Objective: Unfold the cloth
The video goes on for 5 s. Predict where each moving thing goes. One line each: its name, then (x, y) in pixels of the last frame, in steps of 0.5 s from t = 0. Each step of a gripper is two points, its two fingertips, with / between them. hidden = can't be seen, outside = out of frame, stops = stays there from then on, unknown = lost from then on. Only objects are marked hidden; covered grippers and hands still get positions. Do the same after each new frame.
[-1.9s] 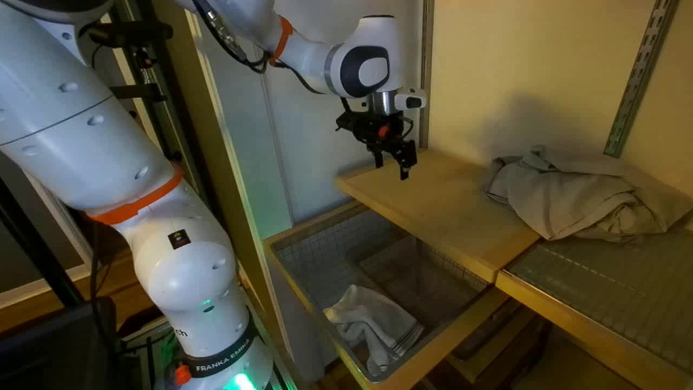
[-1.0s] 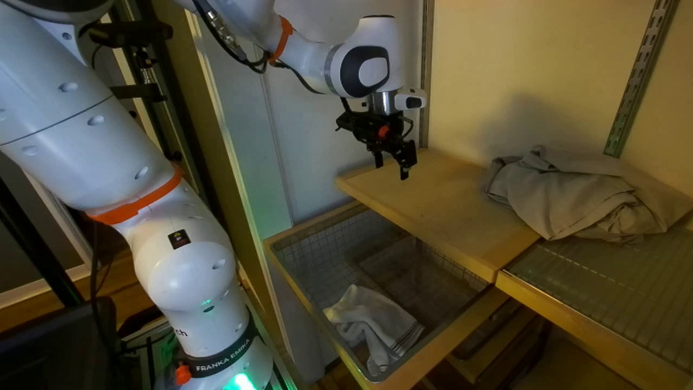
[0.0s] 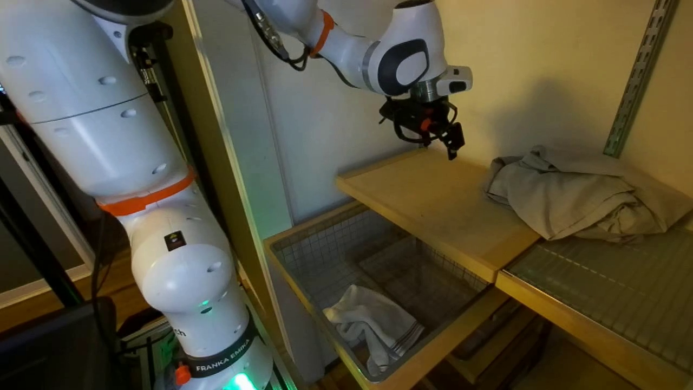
light beige cloth: (574, 190) (574, 190) (574, 190) (574, 190) (574, 189) (570, 186) (559, 180) (527, 188) (463, 184) (418, 181) (417, 180)
gripper: (452, 158)/(428, 146) (501, 157)/(475, 145) (545, 148)/(518, 135) (552, 150)/(536, 141) (547, 152)/(540, 147) (542, 143)/(541, 142) (515, 123)/(514, 123) (451, 135)/(450, 134) (383, 123)/(382, 123) (372, 98)/(371, 97) (394, 101)/(392, 100)

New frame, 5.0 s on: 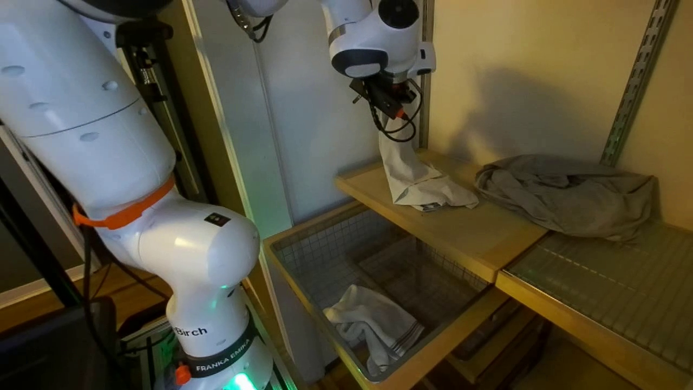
gripper: (394, 101)/(392, 100) (428, 142)/(414, 130) (446, 173)/(423, 156) (434, 169)/(414, 150) (427, 175)/(409, 154) (423, 176)/(406, 154) (418, 175)/(402, 152) (425, 184)/(410, 160) (421, 186)/(407, 162) (418, 177)/(409, 161) (414, 168)/(414, 167)

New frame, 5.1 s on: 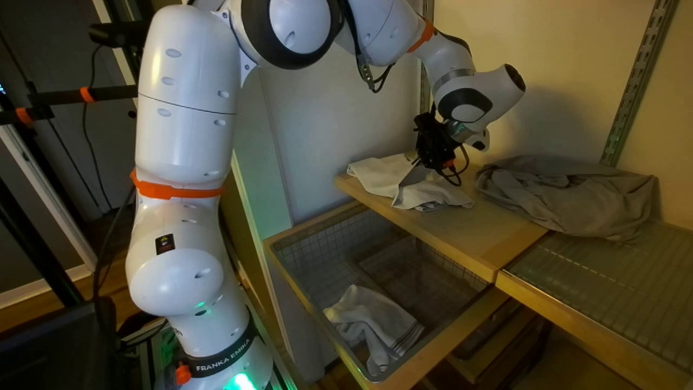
light beige cloth: (407, 181) (407, 175) (431, 158) (460, 159) (490, 167) (520, 175) (531, 187) stops
gripper: (415, 167)/(414, 167) (423, 133)/(423, 133) (460, 71)/(460, 71) (531, 32)/(531, 31) (613, 33)/(612, 32) (641, 75)/(637, 68) (560, 113)/(546, 91) (492, 147)/(478, 121) (467, 182)/(453, 161) (456, 204)/(442, 185) (461, 205)/(444, 186)

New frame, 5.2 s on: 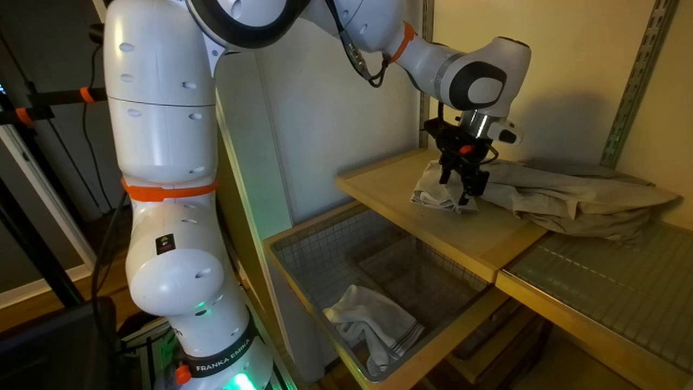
light beige cloth: (531, 187) (531, 187) (531, 187) (531, 187) (531, 187) (531, 187) (530, 187) (527, 186) (512, 180) (477, 165) (466, 155)
gripper: (462, 205)/(444, 186) (468, 206)/(442, 188) (465, 206)/(435, 193) (468, 203)/(444, 195) (456, 198)/(451, 196) (455, 187)/(453, 186) (453, 190)/(451, 190) (450, 188)/(449, 188) (415, 134)/(414, 133) (402, 90)/(401, 90) (412, 58)/(411, 58)

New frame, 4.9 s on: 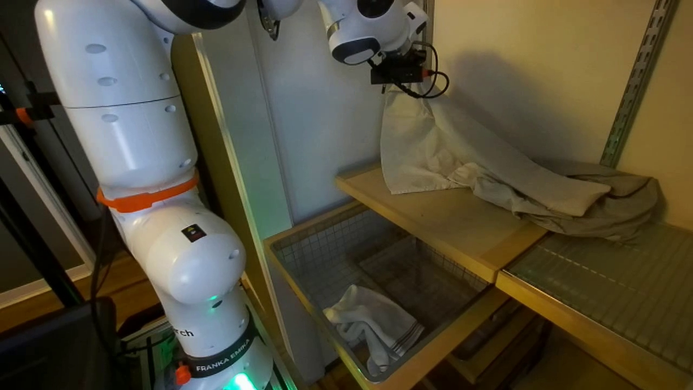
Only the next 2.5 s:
light beige cloth: (469, 158) (464, 154) (472, 167) (483, 177) stops
gripper: (409, 69)/(409, 69) (430, 47)/(429, 47) (451, 85)/(451, 85) (454, 103)/(440, 104) (470, 128)/(441, 132) (454, 198)/(424, 198)

